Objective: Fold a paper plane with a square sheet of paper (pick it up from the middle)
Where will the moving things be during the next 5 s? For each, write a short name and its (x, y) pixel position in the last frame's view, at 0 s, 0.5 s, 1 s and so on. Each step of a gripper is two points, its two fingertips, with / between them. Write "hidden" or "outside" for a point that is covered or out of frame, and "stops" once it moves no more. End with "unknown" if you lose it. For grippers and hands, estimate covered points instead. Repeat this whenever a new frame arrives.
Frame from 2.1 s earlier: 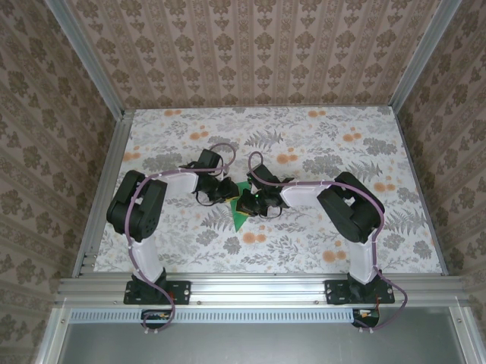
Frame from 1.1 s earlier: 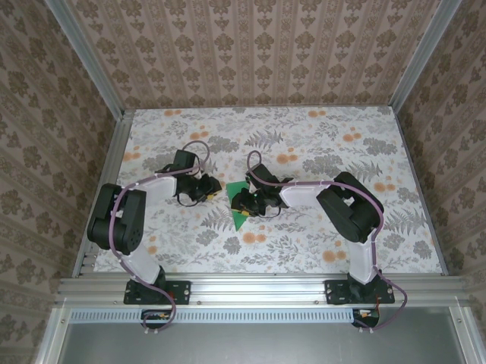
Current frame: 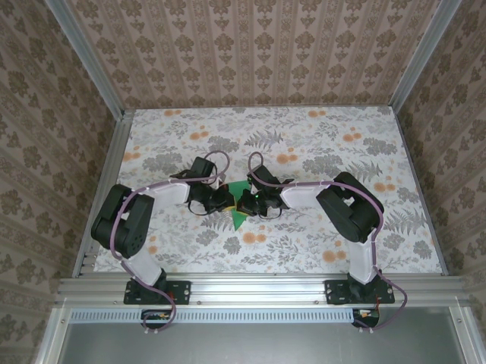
robot's left gripper: (234, 206)/(234, 206) (232, 211)/(232, 211) (231, 211)/(231, 211) (231, 211)/(231, 211) (231, 211)/(231, 211) (231, 211)/(231, 211) (231, 209)/(231, 209) (232, 207)/(232, 207) (229, 211)/(236, 208) (234, 215)/(239, 213) (235, 218)/(241, 215)
robot's right gripper: (238, 211)/(239, 211) (238, 210)/(239, 211) (235, 211)/(237, 212) (233, 223)/(234, 224) (233, 226)/(234, 227) (233, 219)/(236, 220) (240, 203)/(243, 204) (244, 205)/(247, 206) stops

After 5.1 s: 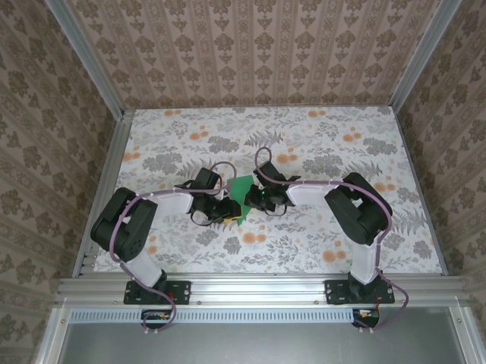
robot's right gripper: (247, 203)/(250, 204) (247, 203)/(250, 204) (248, 203)/(251, 204) (248, 203)/(251, 204) (248, 202)/(250, 204) (248, 202)/(251, 203) (246, 201)/(249, 202) (242, 220)/(243, 221) stops

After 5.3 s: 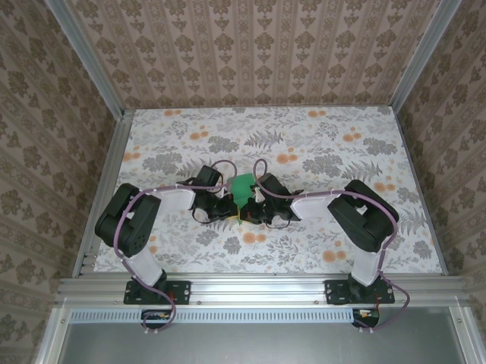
robot's left gripper: (236, 215)/(236, 215) (236, 215)/(236, 215) (236, 215)/(236, 215) (234, 215)/(235, 215) (237, 211)/(238, 211) (239, 218)/(240, 218) (239, 218)/(239, 218) (239, 218)/(239, 218) (238, 218)/(238, 218) (242, 206)/(242, 206) (239, 210)/(239, 210)
robot's right gripper: (240, 218)/(240, 218) (241, 217)/(242, 218) (244, 210)/(245, 210) (245, 212)/(246, 212) (246, 212)/(246, 212) (245, 212)/(246, 212) (249, 196)/(250, 197) (248, 200)/(249, 200) stops

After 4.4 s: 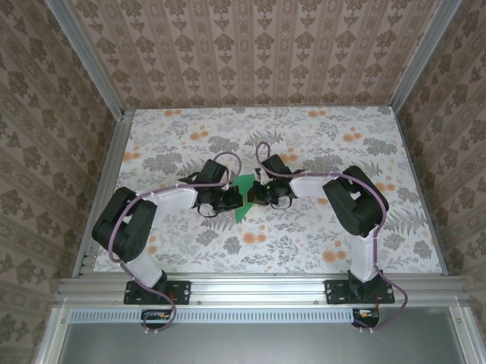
robot's left gripper: (242, 205)/(242, 205) (239, 210)/(239, 210) (239, 210)/(239, 210) (238, 211)/(238, 211) (238, 211)/(239, 211) (237, 205)/(241, 204) (234, 199)/(236, 199) (232, 202)/(233, 202) stops
robot's right gripper: (248, 200)/(250, 201) (247, 200)/(249, 201) (246, 207)/(247, 207) (253, 199)/(254, 199) (264, 186)/(266, 187) (266, 191)/(276, 195) (254, 194)/(266, 199) (248, 198)/(258, 203) stops

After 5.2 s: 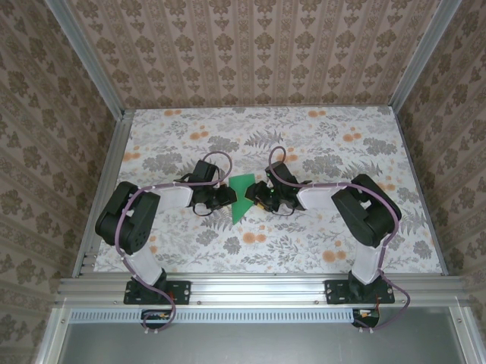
green folded paper: (242, 196) (242, 196) (246, 195) (267, 187) (266, 198) (264, 201) (263, 201) (263, 201) (262, 201) (259, 200) (258, 200)
robot's left gripper: (230, 202)/(235, 200) (231, 202)/(235, 200) (224, 200)/(233, 196) (221, 188)/(238, 187) (232, 189)/(247, 198) (241, 200)/(251, 209) (247, 202)/(253, 208) (248, 205)/(250, 207) stops
robot's right gripper: (246, 197)/(255, 203) (244, 197)/(250, 201) (251, 200)/(251, 200) (269, 185)/(269, 185) (269, 196)/(269, 196) (265, 202)/(265, 202) (260, 200)/(260, 201) (257, 195)/(260, 201) (258, 190)/(267, 200) (257, 194)/(265, 202) (255, 194)/(264, 201)

